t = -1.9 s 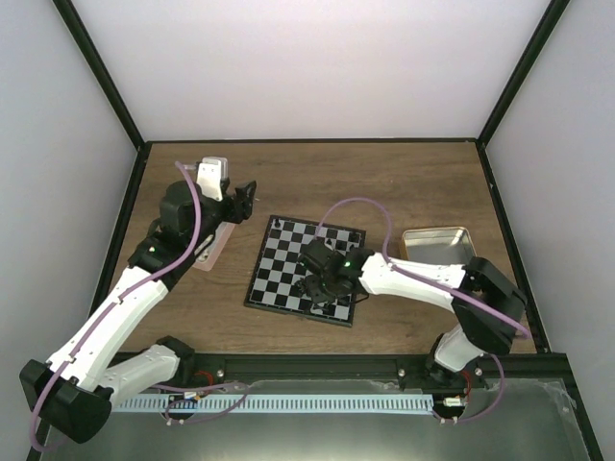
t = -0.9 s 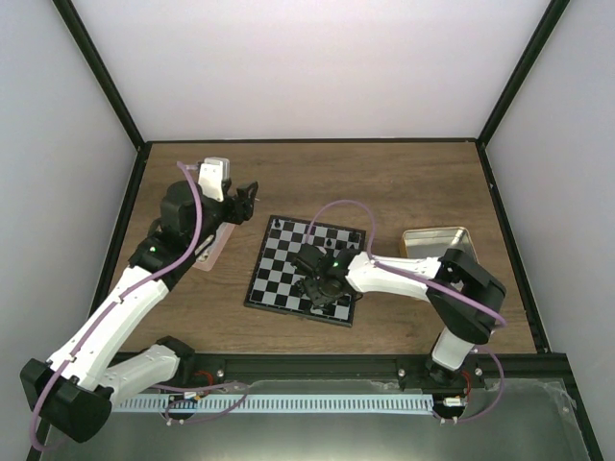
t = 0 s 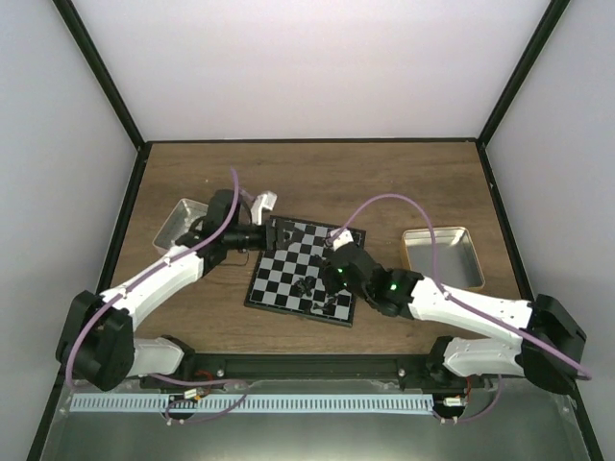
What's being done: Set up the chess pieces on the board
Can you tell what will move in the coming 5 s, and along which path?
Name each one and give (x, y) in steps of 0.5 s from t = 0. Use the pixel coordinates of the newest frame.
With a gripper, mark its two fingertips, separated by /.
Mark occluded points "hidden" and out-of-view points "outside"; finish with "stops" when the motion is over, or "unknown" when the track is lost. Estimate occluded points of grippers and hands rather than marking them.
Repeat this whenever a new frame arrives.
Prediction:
black chess piece: (318, 260) (314, 256) (309, 255) (299, 248) hidden hidden hidden hidden (299, 227) stops
left gripper: (301, 230)/(300, 239) (314, 250)/(313, 256) (309, 252)/(308, 256) (299, 245)/(297, 251) (301, 232)/(296, 239) (304, 231)/(297, 236) (304, 230)/(298, 235) (306, 228)/(297, 234) (295, 203)/(289, 219) (258, 186)/(255, 206) (255, 187)/(252, 206)
right gripper: (318, 258)/(319, 265) (315, 254)/(315, 259) (311, 257)/(313, 269) (318, 263)/(321, 279) (336, 252)/(337, 273) (338, 253)/(338, 274) (339, 253)/(339, 274) (340, 254)/(340, 275) (329, 253)/(330, 274) (309, 269)/(312, 285) (306, 273)/(312, 285)

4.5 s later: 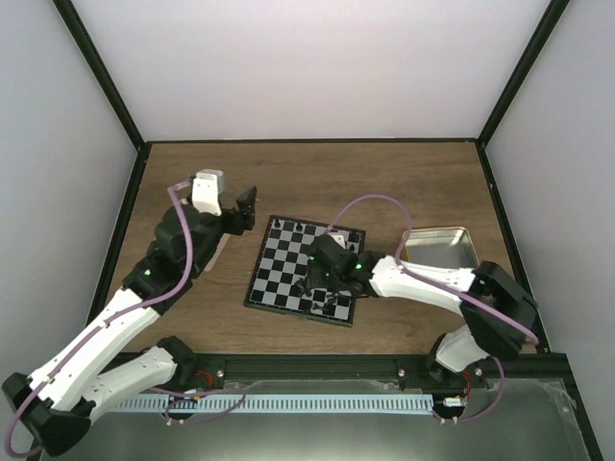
left gripper: (256, 186)/(252, 206) (255, 187)/(252, 206) (255, 188)/(252, 207) (256, 192)/(253, 211) (260, 204)/(256, 220) (264, 215)/(259, 230) (267, 227)/(262, 240) (271, 239)/(265, 250) (275, 250)/(268, 260) (279, 262)/(271, 270) (282, 263)/(275, 269)
right gripper: (307, 271)/(311, 286) (306, 273)/(312, 285) (304, 274)/(313, 283) (305, 273)/(315, 281) (311, 267)/(319, 275) (318, 260)/(323, 270) (325, 253)/(327, 265) (331, 246)/(331, 259) (338, 240)/(335, 254) (345, 233)/(339, 249) (347, 233)/(341, 250)

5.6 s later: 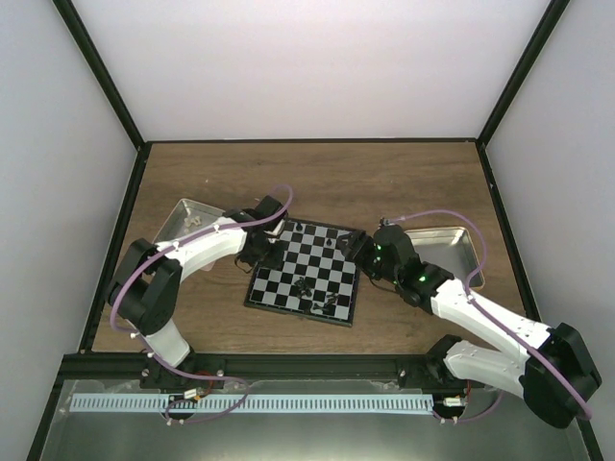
black chess piece: (332, 299) (332, 299) (332, 299) (332, 299) (332, 299) (332, 299) (332, 299) hidden hidden hidden (319, 282)
left gripper: (283, 259)/(277, 266) (285, 252)/(278, 258) (294, 228)/(286, 231) (293, 227)/(285, 229) (294, 226)/(284, 228) (298, 213)/(286, 216) (284, 202)/(278, 221) (282, 200)/(275, 217) (280, 199)/(273, 216) (280, 204)/(273, 221) (285, 222)/(278, 239)
right gripper: (348, 233)/(341, 251) (349, 233)/(342, 251) (351, 233)/(344, 252) (353, 233)/(345, 252) (353, 233)/(345, 252) (349, 237)/(342, 255) (333, 276)/(332, 293) (328, 292)/(332, 306) (327, 294)/(331, 304) (324, 291)/(329, 298) (320, 280)/(323, 286)

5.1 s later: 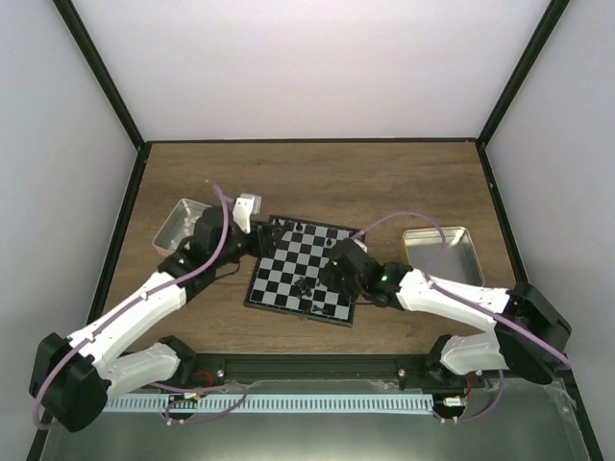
black chess piece: (319, 282) (316, 251) hidden hidden hidden hidden hidden hidden hidden hidden hidden
left gripper: (286, 227)/(279, 244) (298, 245)/(287, 266) (292, 247)/(283, 269) (280, 244)/(274, 266) (267, 241)/(265, 263) (256, 239)/(258, 260) stops
right gripper: (319, 277)/(321, 283) (315, 247)/(317, 254) (306, 245)/(309, 251) (300, 246)/(305, 252) (298, 242)/(304, 247) stops

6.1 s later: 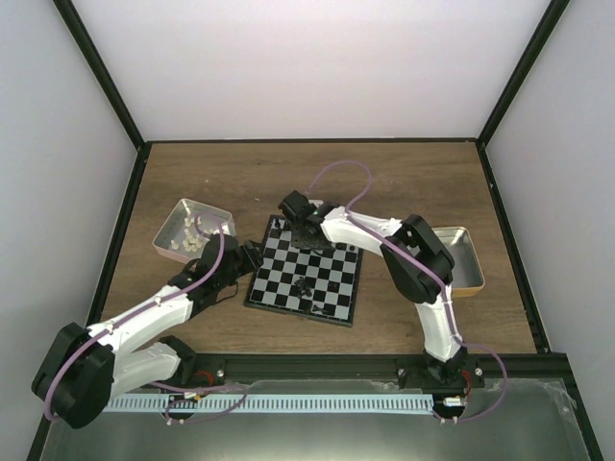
left gripper: (261, 243)/(261, 264) (261, 243)/(261, 264) (261, 243)/(261, 264) (277, 226)/(273, 245) (295, 220)/(290, 233) (302, 227)/(299, 234) (299, 226)/(296, 231) (309, 234)/(305, 242) (322, 241)/(316, 249) (326, 239)/(320, 245) (325, 237)/(319, 243)
right gripper: (296, 242)/(304, 246) (295, 239)/(303, 243) (296, 242)/(304, 246) (301, 236)/(305, 242) (300, 231)/(302, 238) (298, 231)/(299, 239) (309, 230)/(311, 243) (343, 229)/(343, 246) (363, 229)/(361, 247) stops

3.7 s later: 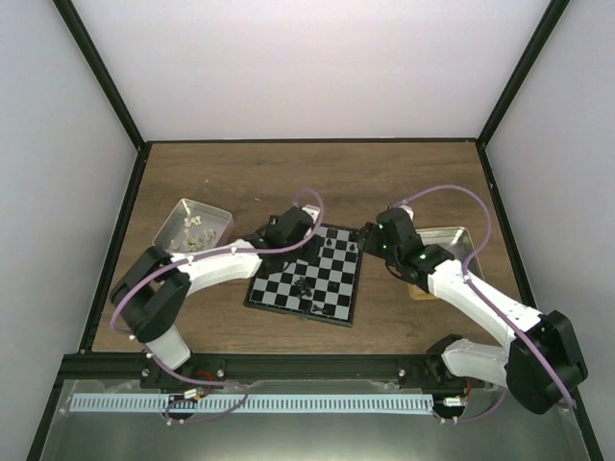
left gripper: (320, 243)/(314, 252) (324, 240)/(318, 247) (325, 238)/(319, 244) (326, 237)/(318, 243) (318, 232)/(309, 241) (290, 215)/(287, 230) (293, 221)/(287, 235) (295, 223)/(288, 236) stops

